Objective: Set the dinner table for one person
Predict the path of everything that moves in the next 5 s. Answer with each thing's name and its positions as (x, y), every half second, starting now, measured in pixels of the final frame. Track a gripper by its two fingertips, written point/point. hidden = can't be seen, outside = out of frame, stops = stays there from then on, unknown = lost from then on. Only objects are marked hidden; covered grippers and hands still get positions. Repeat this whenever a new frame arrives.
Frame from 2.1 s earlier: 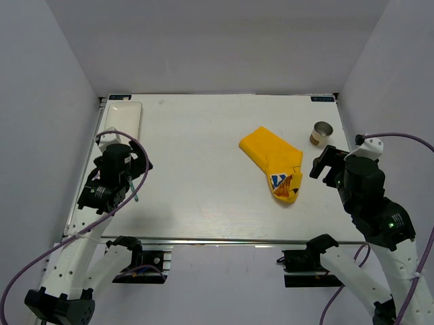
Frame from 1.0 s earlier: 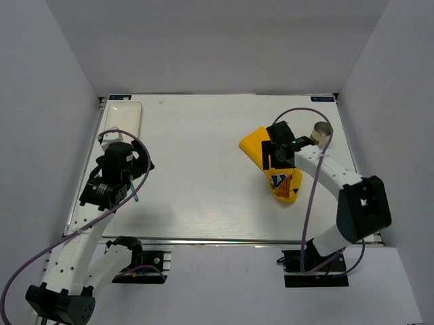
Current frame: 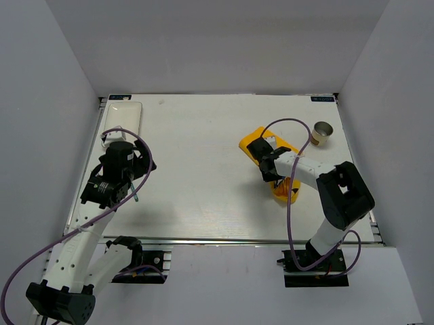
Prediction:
yellow Pikachu placemat: (273, 162) (270, 163) (252, 164) (247, 167) (250, 170) (253, 173) (253, 173) (252, 173) (248, 148) (239, 122) (231, 129)
robot's left gripper: (128, 169)/(150, 159) (129, 168)/(151, 159) (124, 169)/(146, 158) (139, 165)/(160, 155) (198, 171)/(214, 164) (226, 167)/(237, 165) (230, 172)/(230, 172) (231, 167)/(231, 167) (231, 152)/(231, 152) (152, 79)/(152, 79) (158, 104)/(158, 104)
robot's right gripper: (275, 178)/(276, 178) (274, 178)/(274, 178) (225, 160)/(225, 160) (261, 189)/(261, 189) (260, 202)/(274, 206) (265, 202)/(278, 208) (262, 198)/(278, 206) (264, 196)/(273, 205) (269, 181)/(269, 181) (308, 108)/(308, 108) (294, 102)/(294, 102)

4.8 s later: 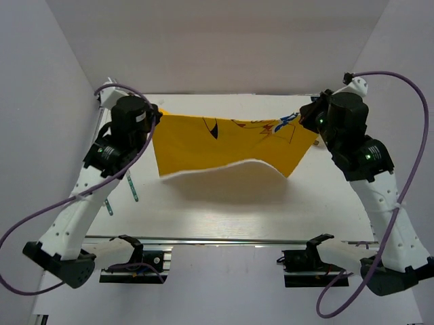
yellow Pikachu placemat: (232, 142) (229, 106) (216, 103) (228, 140) stops
white rectangular plate: (122, 125) (122, 125) (122, 125) (122, 125) (122, 125) (122, 125) (122, 125) (122, 125) (124, 123) (130, 121) (141, 114)
robot's left gripper: (154, 105)/(154, 105) (158, 52)/(158, 52) (155, 104)/(155, 104) (149, 164)/(165, 150) (157, 147)/(174, 134) (125, 154)/(133, 134) (122, 156)/(126, 136) (126, 153)/(129, 138) (127, 144)/(127, 144) (127, 143)/(127, 143) (135, 135)/(135, 135)
robot's right gripper: (303, 108)/(303, 108) (290, 53)/(290, 53) (281, 103)/(281, 103) (267, 165)/(282, 170) (259, 154)/(277, 158) (238, 157)/(252, 155) (244, 194)/(246, 181) (239, 198)/(242, 188) (238, 197)/(241, 187) (239, 197)/(243, 187) (242, 193)/(249, 185)

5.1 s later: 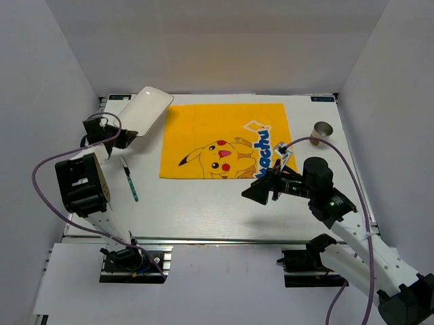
white rectangular plate: (144, 112) (202, 123) (233, 134) (234, 126) (235, 128) (234, 133) (233, 135) (231, 133) stops
robot's left gripper: (137, 132)/(137, 132) (178, 116)/(178, 116) (208, 143)/(208, 143) (208, 133)/(208, 133) (208, 136)/(208, 136) (208, 142)/(208, 142) (207, 142)/(207, 142) (205, 141)/(205, 141) (204, 134)/(204, 134) (204, 139)/(205, 139) (204, 141)/(207, 138)
robot's right gripper: (242, 192)/(250, 184) (254, 171)/(271, 170) (266, 167)/(286, 168) (266, 171)/(285, 172) (264, 174)/(284, 174) (263, 176)/(282, 175) (262, 176)/(281, 175) (260, 178)/(278, 176) stops

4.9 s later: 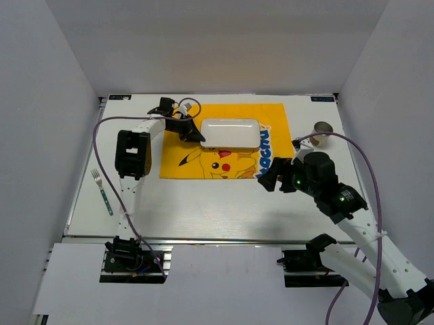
metal cup: (321, 133) (321, 133) (321, 133) hidden (320, 133) (317, 132) (311, 129) (287, 116) (270, 106) (272, 106) (273, 107)
robot's left gripper: (204, 141)/(205, 140) (199, 139)/(209, 129) (155, 135)/(172, 123) (142, 151)/(161, 140) (146, 163)/(165, 154) (151, 161)/(170, 153) (154, 163)/(172, 154) (154, 162)/(172, 154) (155, 162)/(173, 154) (154, 162)/(172, 154) (129, 174)/(148, 161)
robot's right gripper: (259, 179)/(277, 178) (259, 179)/(277, 178) (259, 179)/(277, 177) (268, 143)/(289, 147) (300, 123)/(319, 126) (307, 128)/(316, 129) (307, 124)/(307, 124) (269, 103)/(269, 103) (265, 104)/(265, 104) (257, 107)/(275, 102) (259, 93)/(280, 91)

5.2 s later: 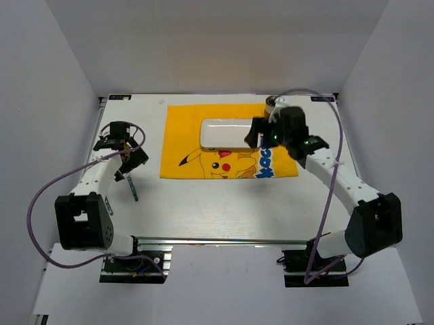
green-handled knife: (129, 179) (131, 176) (133, 171) (164, 155) (217, 137) (258, 144) (276, 150) (279, 147) stops
robot's left gripper: (123, 177)/(142, 164) (128, 198)/(141, 184) (137, 178)/(137, 178) (154, 157)/(155, 157) (225, 148)/(225, 148) (260, 157)/(260, 157) (277, 159)/(277, 159) (281, 157)/(282, 156) (282, 158)/(282, 158) (279, 158)/(290, 153) (254, 148)/(273, 141)
robot's right gripper: (246, 139)/(264, 137) (239, 157)/(255, 153) (248, 156)/(264, 150) (252, 154)/(271, 153) (273, 139)/(296, 142) (283, 145)/(306, 149) (284, 148)/(308, 153) (285, 152)/(308, 156) (285, 155)/(308, 159) (285, 154)/(309, 158) (285, 150)/(309, 153)

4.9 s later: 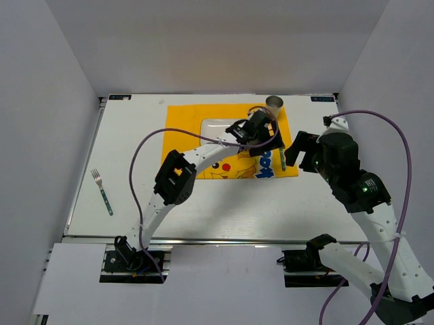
green-handled fork: (102, 192) (102, 192) (103, 192) (104, 191) (122, 177) (165, 147) (177, 145) (179, 146) stops
robot's left gripper: (264, 152)/(283, 146) (112, 177)/(124, 160) (96, 200)/(110, 182) (104, 196)/(108, 190) (121, 180)/(122, 180) (171, 143)/(172, 142) (177, 151)/(178, 151) (178, 150)/(179, 150) (178, 151)/(181, 151) (163, 150)/(183, 148) (116, 144)/(142, 136)
robot's right gripper: (286, 151)/(310, 155) (266, 158)/(287, 158) (253, 159)/(271, 158) (251, 158)/(269, 157) (256, 149)/(275, 148) (262, 152)/(282, 152) (270, 156)/(291, 156) (269, 156)/(290, 156) (269, 156)/(290, 156) (272, 154)/(293, 154) (307, 150)/(334, 153)

